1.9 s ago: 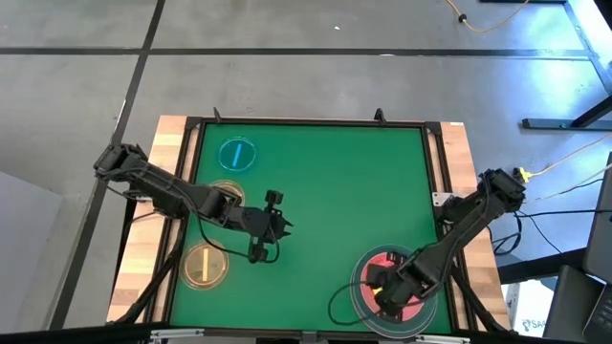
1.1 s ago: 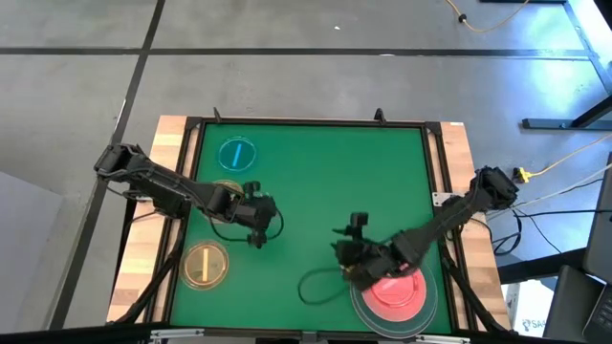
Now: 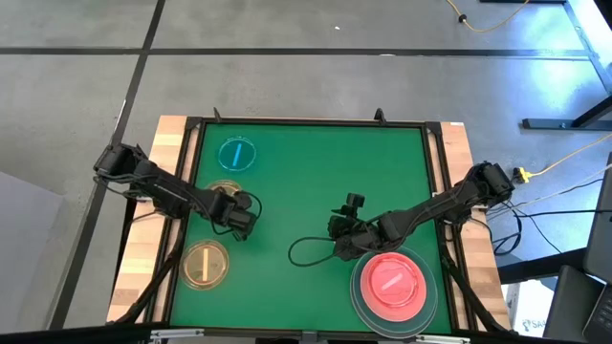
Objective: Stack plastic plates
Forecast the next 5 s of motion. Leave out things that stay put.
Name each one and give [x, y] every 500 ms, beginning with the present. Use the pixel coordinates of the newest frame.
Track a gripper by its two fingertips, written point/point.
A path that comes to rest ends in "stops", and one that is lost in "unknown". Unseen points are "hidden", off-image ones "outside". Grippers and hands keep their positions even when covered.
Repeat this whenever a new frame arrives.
small amber transparent plate: [224, 197] [234, 195] [282, 224] [297, 233] [296, 234] [296, 232] [316, 239] [357, 259] [388, 275] [390, 270] [391, 269]
robot's left gripper: [237, 212]/[239, 217] [242, 217]/[242, 218] [276, 246]/[276, 246] [284, 252]/[284, 252] [284, 253]/[284, 253] [285, 250]/[285, 250] [273, 250]/[272, 253] stops
robot's right gripper: [329, 222]/[332, 211] [329, 222]/[332, 211] [317, 242]/[317, 230] [314, 257]/[311, 245] [309, 252]/[306, 242] [308, 245]/[308, 245] [322, 252]/[321, 251] [381, 286]/[381, 285] [390, 293]/[390, 292] [389, 289]/[389, 288] [386, 290]/[388, 283]

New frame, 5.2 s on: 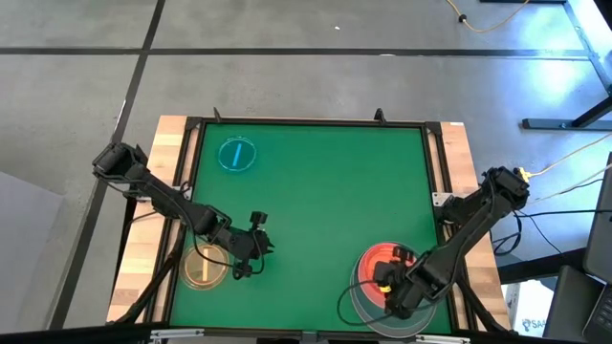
blue transparent plate: [237, 154] [237, 154] [237, 154] [237, 154] [237, 153] [237, 153] [236, 152] [235, 153] [236, 154] [276, 180] [289, 195]
robot's left gripper: [274, 248]/[273, 251] [277, 243]/[276, 247] [281, 222]/[282, 226] [259, 175]/[263, 182] [248, 161]/[252, 168] [248, 161]/[252, 168] [251, 159]/[255, 165] [249, 164]/[254, 169] [252, 165]/[253, 166] [277, 191]/[277, 191] [292, 230]/[292, 230]
robot's right gripper: [383, 290]/[386, 279] [348, 260]/[350, 249] [330, 242]/[332, 231] [330, 246]/[332, 235] [331, 246]/[332, 235] [331, 246]/[332, 235] [330, 246]/[332, 235] [330, 245]/[332, 234] [330, 244]/[332, 233] [327, 244]/[329, 233] [318, 238]/[319, 227]

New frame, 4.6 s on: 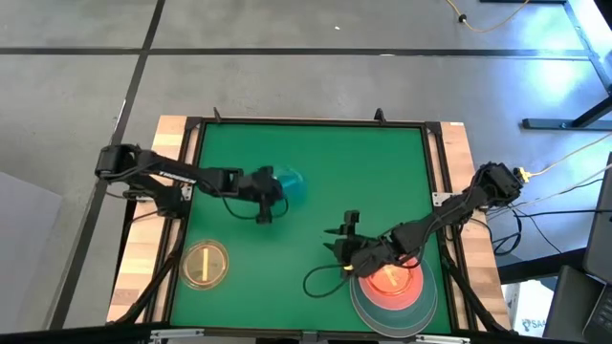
blue transparent plate: [284, 185] [290, 198] [297, 210] [303, 223] [345, 247] [381, 266] [387, 269] stops
robot's left gripper: [283, 198]/[283, 198] [290, 233]/[290, 233] [291, 239]/[291, 239] [292, 237]/[292, 238] [295, 235]/[292, 242] [295, 232]/[293, 240] [295, 232]/[293, 240] [293, 232]/[291, 240] [244, 252]/[245, 258] [227, 267]/[229, 273] [228, 266]/[231, 273]
robot's right gripper: [324, 243]/[325, 231] [317, 240]/[318, 228] [316, 242]/[316, 234] [314, 238]/[314, 238] [346, 253]/[346, 253] [390, 291]/[390, 291] [383, 301]/[384, 291] [335, 243]/[338, 229] [329, 237]/[331, 224] stops

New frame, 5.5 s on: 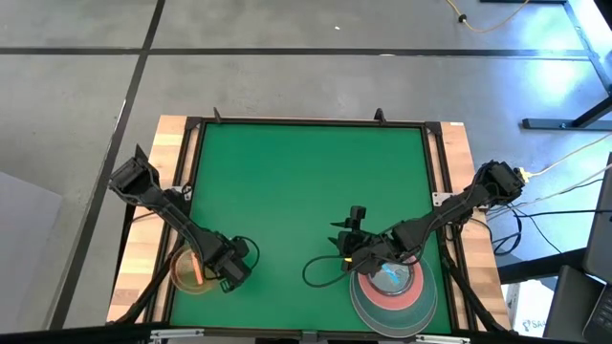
amber transparent plate with yellow tape: [195, 269] [206, 270] [223, 266] [267, 249] [280, 247] [280, 247] [286, 240] [303, 241] [338, 254] [374, 267] [386, 264]
robot's left gripper: [223, 264]/[225, 270] [221, 264]/[223, 271] [226, 262]/[226, 269] [280, 249]/[280, 256] [302, 246]/[301, 253] [276, 248]/[276, 255] [280, 241]/[280, 247] [281, 247]/[280, 254] [274, 248]/[274, 256] [274, 247]/[274, 254] [276, 243]/[276, 251]
robot's right gripper: [329, 237]/[331, 224] [329, 237]/[331, 224] [329, 238]/[331, 225] [329, 238]/[331, 225] [328, 239]/[330, 226] [308, 264]/[305, 251] [300, 261]/[298, 253] [303, 252]/[303, 251] [331, 261]/[331, 261] [378, 284]/[378, 284] [391, 288]/[391, 288]

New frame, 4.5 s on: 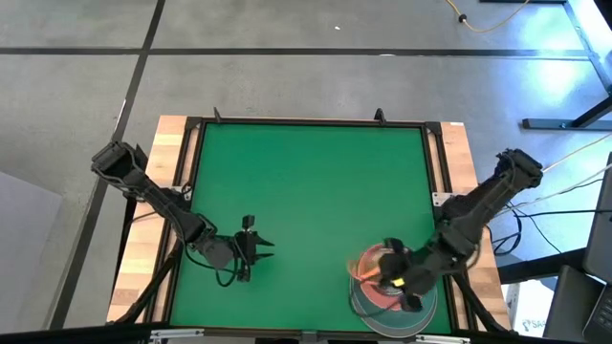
amber transparent plate with yellow tape: [374, 267] [386, 264] [391, 263] stops
robot's left gripper: [274, 247]/[274, 254] [276, 243]/[276, 251] [276, 243]/[276, 251] [283, 230]/[283, 237] [276, 189]/[276, 192] [254, 183]/[254, 183] [244, 181]/[244, 181] [243, 182]/[243, 182] [241, 187]/[241, 188] [241, 177]/[241, 177] [241, 177]/[241, 178]
robot's right gripper: [378, 284]/[378, 284] [391, 288]/[391, 288] [384, 287]/[385, 277] [353, 244]/[353, 232] [332, 216]/[332, 212] [339, 205]/[339, 205] [369, 194]/[369, 193] [387, 194]/[387, 194] stops

